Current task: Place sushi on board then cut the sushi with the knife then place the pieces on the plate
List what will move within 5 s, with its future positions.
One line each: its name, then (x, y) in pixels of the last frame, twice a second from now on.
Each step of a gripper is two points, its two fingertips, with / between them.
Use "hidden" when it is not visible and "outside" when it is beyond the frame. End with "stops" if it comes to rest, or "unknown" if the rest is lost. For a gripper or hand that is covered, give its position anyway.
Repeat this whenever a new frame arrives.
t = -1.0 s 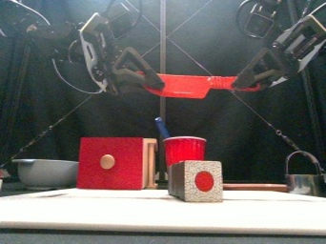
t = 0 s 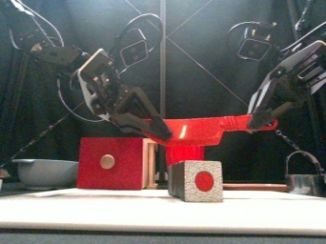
red plastic knife: (206, 130) (202, 142) (201, 147) (201, 157) (197, 170) (192, 158) (195, 142) (200, 145) (198, 146) (197, 146) (200, 145)
toy sushi piece: (183, 180) (183, 180) (183, 180) (183, 180) (180, 180) (177, 180) stops
left gripper: (170, 138)/(166, 137) (165, 150)/(162, 149) (164, 156)/(161, 155) (163, 166)/(159, 165) (157, 176)/(154, 175) (154, 165)/(151, 164) (156, 150)/(153, 149) (159, 153)/(155, 151) (158, 154)/(155, 152) (157, 154)/(154, 152) (159, 152)/(156, 151)
right gripper: (251, 127)/(249, 130) (248, 139)/(246, 142) (247, 145)/(245, 147) (248, 158)/(245, 159) (242, 175)/(239, 175) (236, 161)/(233, 161) (243, 142)/(240, 144) (252, 146)/(248, 148) (249, 148)/(246, 149) (248, 148)/(244, 149) (252, 149)/(248, 151)

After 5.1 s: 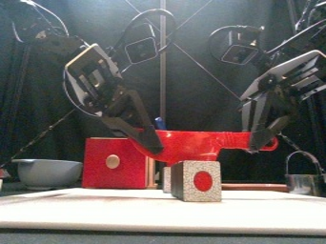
red plastic knife: (201, 145) (203, 151) (202, 159) (198, 172) (197, 142) (207, 139) (211, 141) (212, 151) (214, 162) (218, 166) (232, 139)
left gripper: (160, 151)/(156, 150) (162, 158)/(159, 157) (161, 168)/(158, 167) (156, 182)/(153, 180) (157, 149)/(154, 148) (166, 149)/(162, 148) (168, 151)/(164, 150) (167, 161)/(162, 159) (165, 173)/(160, 171) (162, 177)/(158, 176) (159, 151)/(156, 155)
right gripper: (253, 150)/(249, 151) (255, 153)/(251, 155) (255, 161)/(250, 162) (251, 175)/(247, 175) (247, 143)/(243, 145) (264, 138)/(259, 140) (269, 140)/(264, 142) (273, 152)/(268, 153) (279, 166)/(272, 166) (285, 170)/(278, 170) (294, 140)/(287, 142)

